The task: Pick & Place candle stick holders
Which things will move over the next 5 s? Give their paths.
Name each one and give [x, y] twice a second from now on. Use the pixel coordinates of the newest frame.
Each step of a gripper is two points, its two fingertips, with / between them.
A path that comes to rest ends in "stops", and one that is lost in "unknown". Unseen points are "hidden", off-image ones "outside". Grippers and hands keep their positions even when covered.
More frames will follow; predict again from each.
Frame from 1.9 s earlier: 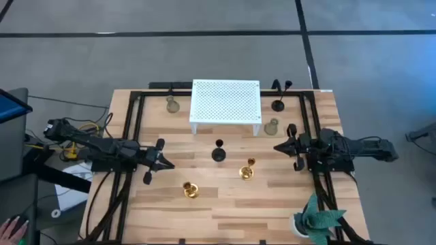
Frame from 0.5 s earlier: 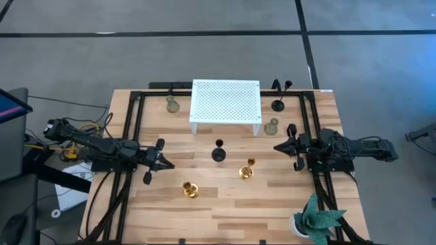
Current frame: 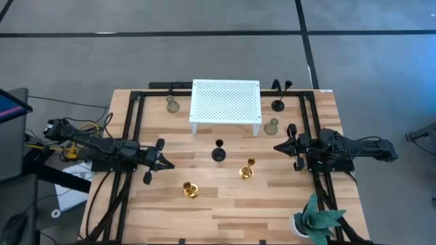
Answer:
robot's left gripper: [175, 167]/[174, 168] [175, 166]/[175, 167] [175, 166]/[175, 166] [175, 165]/[175, 166] [175, 165]/[175, 165] [176, 162]/[176, 163] [177, 153]/[177, 153] [177, 149]/[177, 149] [184, 146]/[184, 146] [184, 143]/[184, 143] [181, 141]/[181, 141]
robot's right gripper: [274, 148]/[274, 148] [274, 148]/[274, 148] [274, 148]/[274, 148] [274, 148]/[274, 148] [274, 148]/[274, 148] [274, 148]/[274, 148] [275, 142]/[275, 142] [280, 138]/[280, 138] [283, 134]/[283, 134] [275, 135]/[275, 135] [272, 129]/[272, 129]

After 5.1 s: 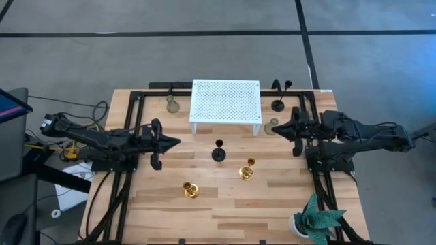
robot's left gripper: [180, 140]/[180, 140] [178, 138]/[178, 138] [179, 129]/[179, 129] [170, 118]/[170, 118] [165, 114]/[165, 114] [167, 108]/[167, 108] [168, 102]/[168, 102] [166, 100]/[166, 100] [167, 101]/[167, 101] [163, 102]/[163, 102] [165, 110]/[165, 110]
robot's right gripper: [271, 129]/[271, 129] [270, 128]/[270, 128] [267, 125]/[267, 125] [267, 121]/[267, 121] stops

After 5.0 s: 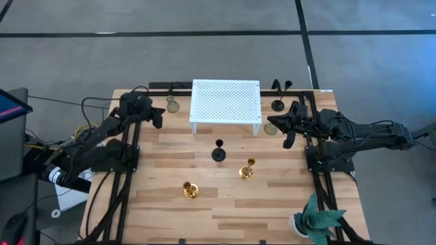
robot's left gripper: [165, 110]/[165, 110] [162, 111]/[163, 111] [166, 106]/[169, 110] [166, 107]/[173, 112] [164, 99]/[174, 106] [166, 97]/[176, 103] [167, 94]/[177, 100] [171, 97]/[178, 102] [172, 98]/[177, 101] stops

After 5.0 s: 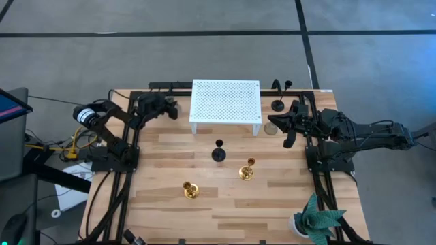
green glass candle holder: [173, 105] [169, 103] [166, 97] [172, 88] [185, 83] [198, 83] [202, 87] stops
robot's left gripper: [174, 100]/[177, 102] [169, 96]/[173, 98] [165, 90]/[169, 93] [171, 82]/[175, 85] [182, 72]/[186, 76] [199, 75]/[203, 78] [202, 78]/[206, 82] [205, 81]/[208, 85] stops

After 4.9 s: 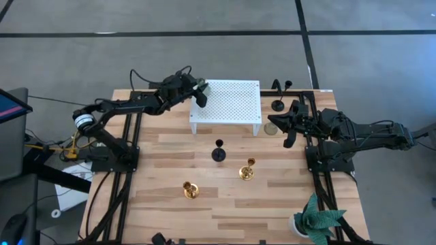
robot's left gripper: [204, 80]/[208, 84] [206, 79]/[210, 83] [204, 77]/[211, 83] [204, 76]/[212, 84] [201, 75]/[209, 83] [191, 67]/[199, 77] [189, 80]/[193, 86] [190, 89]/[190, 91] stops
robot's right gripper: [268, 117]/[268, 117] [268, 117]/[268, 117] [268, 117]/[268, 117] [268, 117]/[268, 117] [268, 117]/[268, 117] [268, 117]/[268, 117] [268, 117]/[268, 117] [270, 117]/[270, 117] [278, 116]/[278, 116] [282, 117]/[282, 117] [277, 121]/[277, 121]

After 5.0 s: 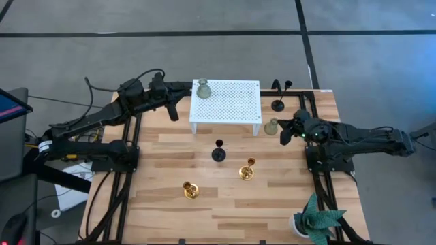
tall black candlestick holder: [281, 98] [281, 98] [281, 98] [281, 98] [281, 98] [281, 98] [281, 98] [281, 98] [281, 98] [283, 96] [285, 89]
robot's right gripper: [277, 121]/[277, 121] [277, 118]/[277, 118] [282, 110]/[282, 110] [277, 103]/[277, 103] [277, 101]/[283, 100] [277, 99]/[286, 98] [275, 96]/[284, 95] [278, 89]/[288, 90] [281, 89]/[285, 89] [282, 90]/[282, 90] [284, 84]/[284, 84]

